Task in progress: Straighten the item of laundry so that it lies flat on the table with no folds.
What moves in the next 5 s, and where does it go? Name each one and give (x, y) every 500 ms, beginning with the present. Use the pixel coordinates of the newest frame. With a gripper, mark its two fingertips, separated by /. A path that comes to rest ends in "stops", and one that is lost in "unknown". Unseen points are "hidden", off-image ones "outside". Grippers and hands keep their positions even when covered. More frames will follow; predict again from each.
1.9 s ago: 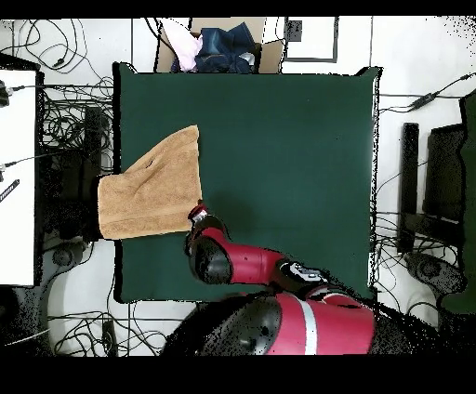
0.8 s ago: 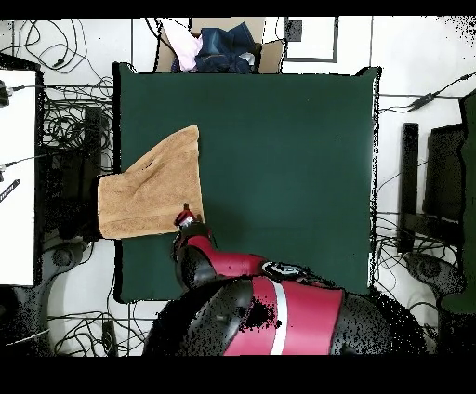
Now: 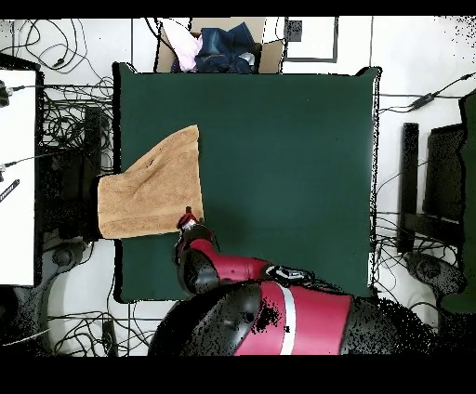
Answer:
gripper: (190, 210)/(199, 218) (188, 212)/(197, 220) (200, 214)/(208, 223) (192, 225)/(201, 233) (184, 237)/(193, 245) (193, 233)/(203, 241) (206, 227)/(215, 236) (199, 229)/(208, 237) (186, 236)/(196, 244) (185, 239)/(194, 247) (196, 226)/(205, 235)

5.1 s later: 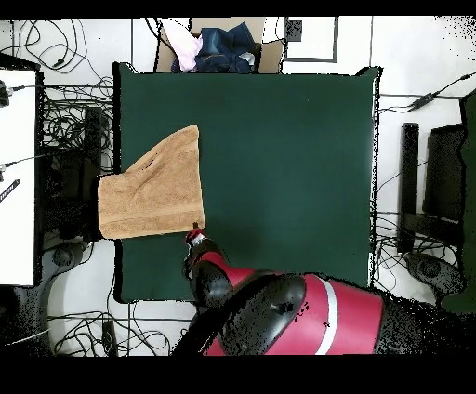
tan towel: (153, 189) (153, 189) (153, 189) (153, 189) (153, 189) (154, 189) (154, 189) (156, 191) (161, 198) (167, 208) (173, 217)
gripper: (197, 225)/(206, 233) (199, 221)/(207, 229) (198, 221)/(207, 229) (198, 222)/(207, 230) (198, 222)/(207, 230) (204, 227)/(204, 227) (204, 227)/(204, 227) (206, 230)/(206, 230) (212, 240)/(212, 240) (222, 253)/(222, 253) (228, 261)/(228, 261)

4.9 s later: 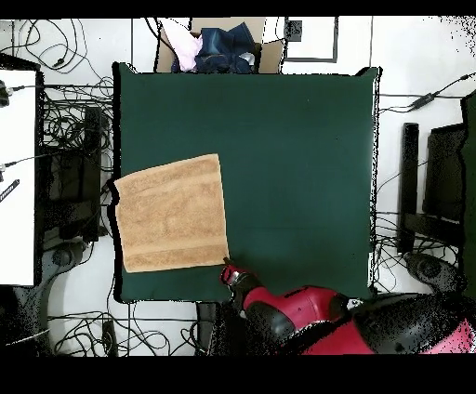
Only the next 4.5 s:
tan towel: (172, 216) (177, 220) (183, 228) (188, 233) stops
gripper: (227, 260)/(227, 260) (232, 264)/(232, 264) (241, 271)/(241, 271) (245, 278)/(245, 278) (244, 278)/(244, 278) (233, 280)/(244, 278) (235, 282)/(247, 279) (250, 275)/(262, 274) (257, 274)/(270, 274) (250, 277)/(264, 276)

